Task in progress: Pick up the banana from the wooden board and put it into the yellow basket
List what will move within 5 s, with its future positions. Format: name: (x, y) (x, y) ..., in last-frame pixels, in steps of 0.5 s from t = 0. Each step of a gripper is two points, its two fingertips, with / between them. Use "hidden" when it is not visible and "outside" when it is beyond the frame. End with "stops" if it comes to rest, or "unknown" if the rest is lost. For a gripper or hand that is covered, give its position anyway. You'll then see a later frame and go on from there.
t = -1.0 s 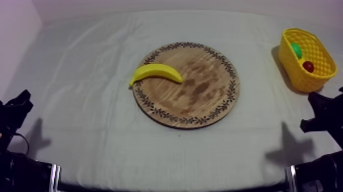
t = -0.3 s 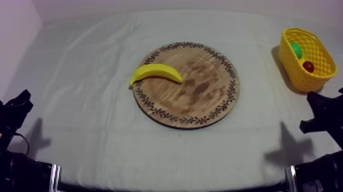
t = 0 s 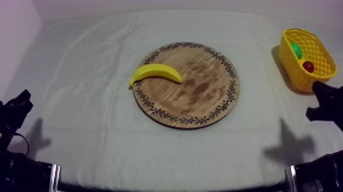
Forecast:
robot's right gripper: (318, 91)/(318, 91) (328, 36)/(329, 36) outside outside (193, 10)/(194, 6) (186, 43)/(191, 17) (187, 62)/(191, 26) (173, 68)/(179, 35) (168, 75)/(174, 48) (167, 83)/(172, 57) (164, 77)/(169, 60)

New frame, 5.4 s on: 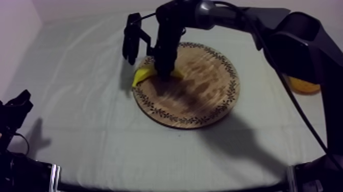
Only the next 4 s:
yellow banana: (156, 72) (176, 51) (245, 25) (284, 34) (314, 42) (310, 51) (306, 59) (304, 62) (304, 62)
robot's right gripper: (166, 73)/(169, 61) (186, 54)/(189, 43) (253, 32)/(256, 21) (308, 34)/(312, 26) (323, 49)/(328, 43) (310, 47)/(317, 41) (319, 40)/(323, 37) (325, 33)/(325, 32) (325, 67)/(325, 67)

